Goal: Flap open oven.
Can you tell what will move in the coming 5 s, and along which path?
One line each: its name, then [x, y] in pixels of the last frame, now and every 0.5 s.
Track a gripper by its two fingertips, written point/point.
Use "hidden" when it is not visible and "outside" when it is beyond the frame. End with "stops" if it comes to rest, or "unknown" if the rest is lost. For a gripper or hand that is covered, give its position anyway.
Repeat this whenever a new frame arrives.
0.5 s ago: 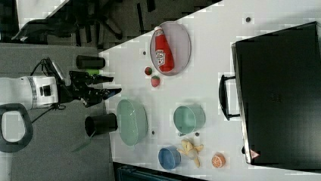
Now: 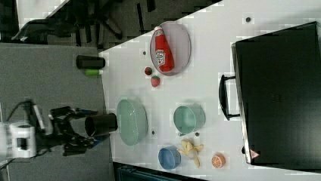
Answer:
oven door with black handle: [237, 96] [237, 96] [237, 96] [237, 96] [237, 96] [237, 96] [237, 96] [237, 96] [235, 96] [230, 96] [228, 96]
robot gripper: [98, 112]/[102, 139] [111, 114]/[115, 132] [124, 116]/[127, 125] [145, 116]/[146, 121] [175, 114]/[174, 120] [205, 112]/[202, 119] [226, 110]/[221, 115] [234, 106]/[227, 109] [234, 103]/[227, 104] [225, 99]/[221, 100] [221, 99]/[218, 99]

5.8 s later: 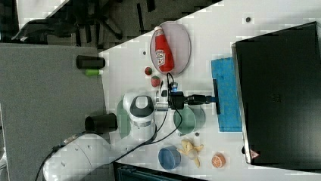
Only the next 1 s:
robot gripper: [217, 99]/[215, 100] [213, 96]/[210, 96] [209, 92]/[205, 93]

